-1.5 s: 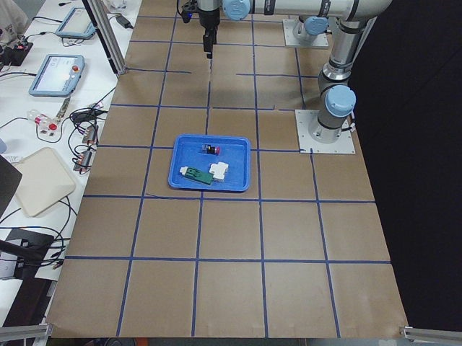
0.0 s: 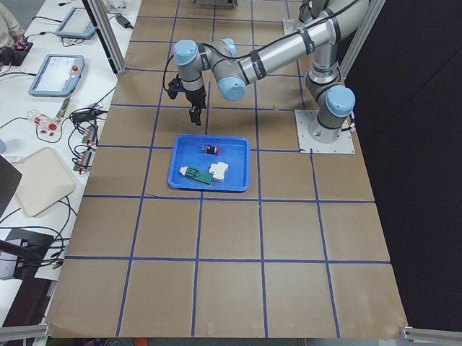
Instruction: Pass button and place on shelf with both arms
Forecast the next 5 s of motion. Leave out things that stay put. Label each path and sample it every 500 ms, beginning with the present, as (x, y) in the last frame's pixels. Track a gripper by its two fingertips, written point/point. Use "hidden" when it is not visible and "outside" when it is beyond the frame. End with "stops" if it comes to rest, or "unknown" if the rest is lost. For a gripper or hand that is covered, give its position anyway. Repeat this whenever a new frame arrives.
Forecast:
black push button with red cap: (211, 150) (211, 150) (211, 150) (211, 149) (211, 149) (210, 145) (204, 115) (206, 80) (211, 44) (213, 20) (212, 6)
robot's left gripper: (199, 123)/(204, 107) (207, 145)/(212, 129) (214, 154)/(219, 138) (213, 155)/(218, 141) (213, 155)/(217, 144) (212, 151)/(214, 146) (203, 124)/(208, 120) (199, 77)/(205, 75) (208, 40)/(214, 40) (212, 15)/(218, 15) (211, 2)/(218, 3)
robot's right gripper: (231, 3)/outside outside outside outside outside outside outside outside outside outside outside

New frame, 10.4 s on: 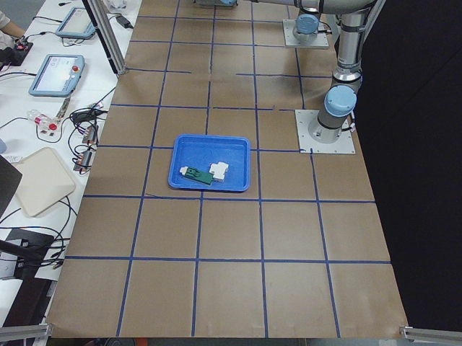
robot's left gripper: outside outside outside outside outside (201, 20)/(217, 15) (204, 44)/(217, 34) (212, 54)/(220, 42) (220, 63)/(228, 51) (219, 63)/(222, 49) (212, 59)/(211, 44)

